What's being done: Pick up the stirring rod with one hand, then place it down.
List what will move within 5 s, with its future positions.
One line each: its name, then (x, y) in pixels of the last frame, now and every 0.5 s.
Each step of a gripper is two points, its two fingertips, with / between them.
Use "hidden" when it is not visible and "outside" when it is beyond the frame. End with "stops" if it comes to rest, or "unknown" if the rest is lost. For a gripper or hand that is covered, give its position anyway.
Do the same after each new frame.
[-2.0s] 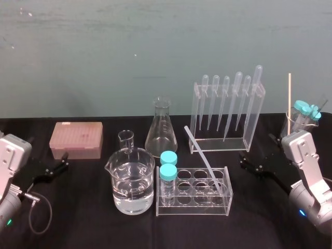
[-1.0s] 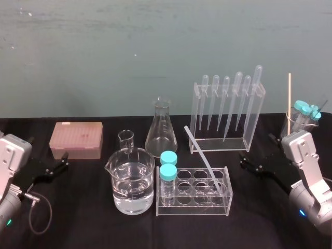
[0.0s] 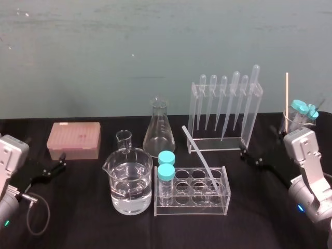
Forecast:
translucent stirring rod: (203, 162) (203, 162) (203, 162) (203, 162) (203, 162) (204, 162) (205, 162) (206, 162) (206, 162) (213, 139) (231, 122)
robot's right gripper: (244, 143)/(272, 129) (219, 103)/(252, 82) (179, 124)/(205, 102) (174, 147)/(196, 129) (176, 150)/(198, 131) (176, 149)/(197, 132) (181, 145)/(192, 135) (187, 142)/(190, 140) (188, 142)/(190, 140) (198, 117)/(200, 115) (223, 92)/(226, 90)

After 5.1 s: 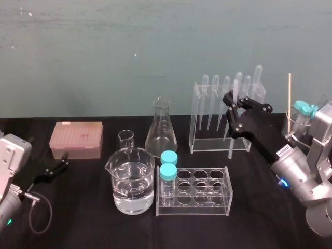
translucent stirring rod: (234, 119) (237, 123) (237, 123) (236, 123) (236, 122) (236, 122) (236, 122) (236, 122) (232, 124) (226, 127) (215, 142)
robot's right gripper: (226, 97)/(229, 95) (229, 100)/(231, 99) (228, 99)/(231, 98) (228, 99)/(231, 98) (228, 99)/(231, 98) (228, 99)/(231, 98) (228, 99)/(231, 98) (228, 99)/(231, 98) (228, 99)/(231, 98) (217, 104)/(219, 102) (204, 120)/(206, 118)

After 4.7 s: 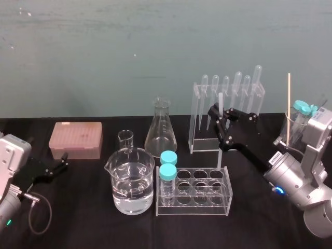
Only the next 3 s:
translucent stirring rod: (221, 131) (212, 149) (210, 162) (206, 163) stops
robot's right gripper: (211, 109)/(213, 107) (200, 129)/(201, 127) (194, 143)/(196, 141) (193, 143)/(197, 139) (187, 146)/(200, 133) (184, 150)/(204, 130) (225, 120)/(252, 107)

